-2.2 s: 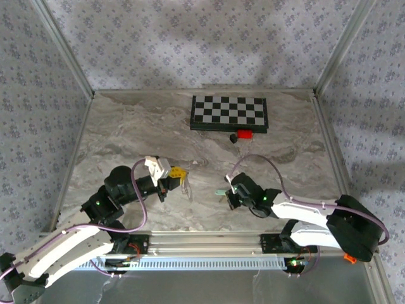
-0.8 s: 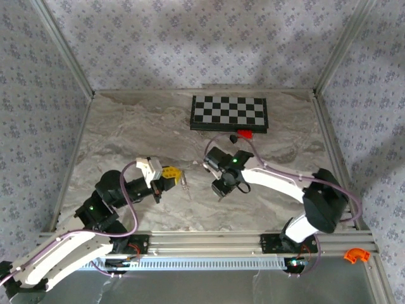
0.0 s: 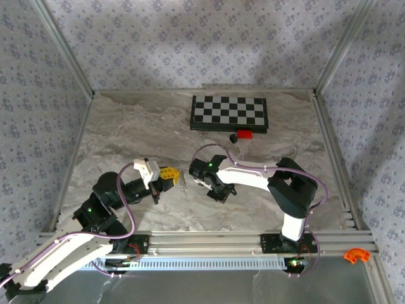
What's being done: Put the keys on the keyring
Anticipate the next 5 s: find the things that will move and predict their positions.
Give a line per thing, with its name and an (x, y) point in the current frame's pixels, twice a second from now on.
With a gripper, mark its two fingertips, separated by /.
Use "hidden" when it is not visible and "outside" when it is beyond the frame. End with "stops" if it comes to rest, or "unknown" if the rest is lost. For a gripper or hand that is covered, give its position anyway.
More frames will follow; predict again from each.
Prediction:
metal keyring with keys: (183, 182) (184, 182) (184, 182) (184, 182) (182, 184) (180, 185) (180, 185) (182, 187) (186, 190) (189, 193) (191, 193)
robot's left gripper: (179, 172)/(179, 172) (179, 172)/(179, 172) (179, 171)/(179, 172) (179, 171)/(179, 172) (179, 171)/(179, 172) (179, 171)/(179, 172) (179, 171)/(179, 172) (179, 173)/(179, 173) (183, 180)/(183, 180) (189, 182)/(189, 182) (190, 180)/(190, 180)
robot's right gripper: (223, 198)/(227, 191) (223, 198)/(227, 192) (225, 197)/(227, 192) (226, 195)/(227, 193) (226, 195)/(228, 192) (227, 193)/(228, 193) (226, 189)/(227, 189) (213, 182)/(214, 182) (205, 181)/(205, 180) (203, 181)/(203, 180) (202, 181)/(202, 181)

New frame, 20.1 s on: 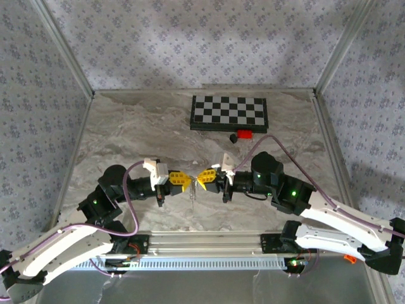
metal keyring with keys: (193, 193) (193, 192) (192, 192) (194, 190) (195, 188) (196, 187) (196, 183) (195, 179) stops
key with green tag: (197, 182) (197, 182) (197, 184) (206, 189) (215, 193) (218, 196) (222, 199) stops
robot's left gripper: (190, 179)/(190, 179) (190, 179)/(190, 179) (190, 178)/(190, 179) (190, 176)/(190, 176) (192, 176)/(193, 176) (192, 173)/(192, 173) (193, 167)/(194, 168) (195, 166)/(195, 166) (193, 163)/(193, 163) stops
robot's right gripper: (198, 179)/(198, 179) (198, 180)/(198, 179) (199, 181)/(199, 180) (208, 191)/(208, 191) (219, 190)/(219, 190) (222, 193)/(222, 193) (228, 201)/(231, 200) (229, 192)/(236, 191) (226, 196)/(231, 195) stops

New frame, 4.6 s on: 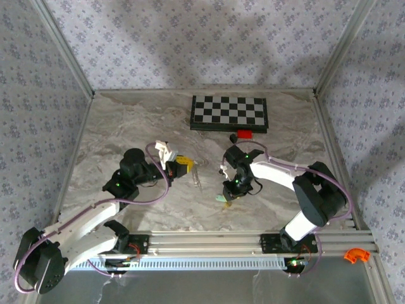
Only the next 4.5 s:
metal keyring with keys: (197, 177) (194, 177) (193, 177) (193, 176) (194, 175) (194, 174) (194, 174) (193, 176) (193, 179) (196, 185)
key with green tag: (223, 201) (223, 201) (223, 201) (223, 201) (223, 201) (222, 198) (217, 184) (206, 175) (204, 175) (201, 182)
robot's left gripper: (192, 161)/(192, 162) (192, 162)/(192, 162) (191, 161)/(191, 161) (191, 160)/(191, 161) (191, 161)/(191, 161) (191, 159)/(191, 159) (191, 159)/(191, 160) (191, 161)/(191, 161) (193, 167)/(193, 167) (193, 173)/(193, 173)
robot's right gripper: (227, 200)/(231, 199) (226, 199)/(230, 197) (227, 200)/(228, 199) (226, 200)/(229, 199) (228, 201)/(229, 200) (226, 199)/(227, 199) (220, 181)/(220, 181) (207, 169)/(207, 168) (207, 174)/(207, 174) (203, 178)/(203, 178)

